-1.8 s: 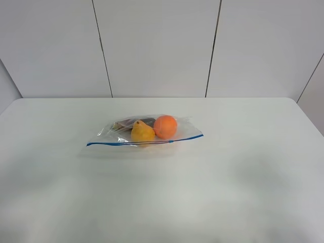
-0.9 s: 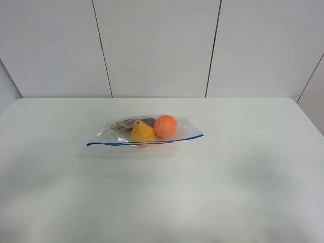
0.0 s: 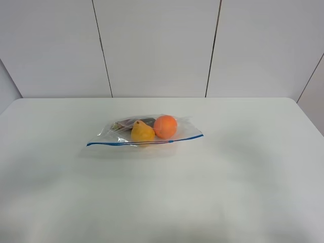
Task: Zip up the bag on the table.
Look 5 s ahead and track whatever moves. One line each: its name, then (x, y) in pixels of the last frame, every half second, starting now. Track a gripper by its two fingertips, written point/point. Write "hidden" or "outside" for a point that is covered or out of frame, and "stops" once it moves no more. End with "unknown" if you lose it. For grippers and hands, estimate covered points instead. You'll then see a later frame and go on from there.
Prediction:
left gripper: outside outside outside outside outside outside outside (42, 119)/(41, 111) (67, 133)/(61, 120) (106, 153)/(92, 134) (142, 166)/(122, 143)
right gripper: outside (236, 116)/(256, 130) (199, 135)/(215, 150) (189, 127)/(202, 139) (188, 126)/(196, 133) (190, 128)/(192, 131) (189, 129)/(191, 132) (188, 129)/(189, 132) (187, 130)/(188, 133) (186, 132)/(188, 135) (186, 133)/(187, 136)

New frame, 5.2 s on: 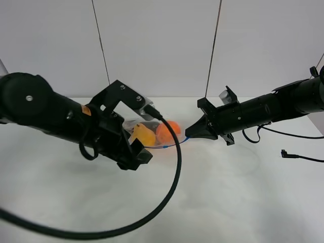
left gripper: (151, 157)/(131, 136) (179, 160)/(161, 139) (180, 160)/(163, 140) (175, 155)/(164, 143) (166, 151)/(164, 148) (159, 149)/(157, 147) (135, 138)/(133, 136) (106, 127)/(104, 125) (92, 124)/(90, 122) (84, 116)/(83, 113) (68, 97)/(68, 91)

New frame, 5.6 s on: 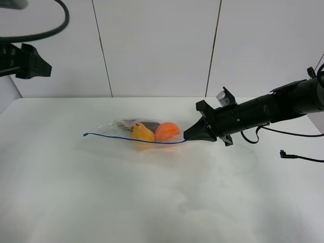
right gripper: (184, 135)/(185, 139) (184, 136)/(186, 140) (184, 136)/(186, 140) (185, 137)/(186, 141) (185, 138)/(186, 141) (186, 138)/(187, 141) (186, 139)/(188, 143) (183, 137)/(190, 144) (192, 132)/(210, 143) (237, 121)/(263, 126) (274, 105)/(308, 106)

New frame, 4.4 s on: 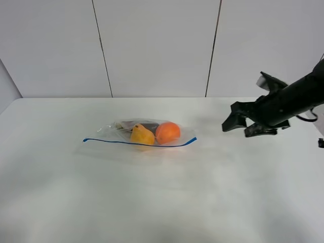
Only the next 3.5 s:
right gripper: (222, 128)/(245, 134) (274, 105)/(308, 106) outside outside outside outside outside outside

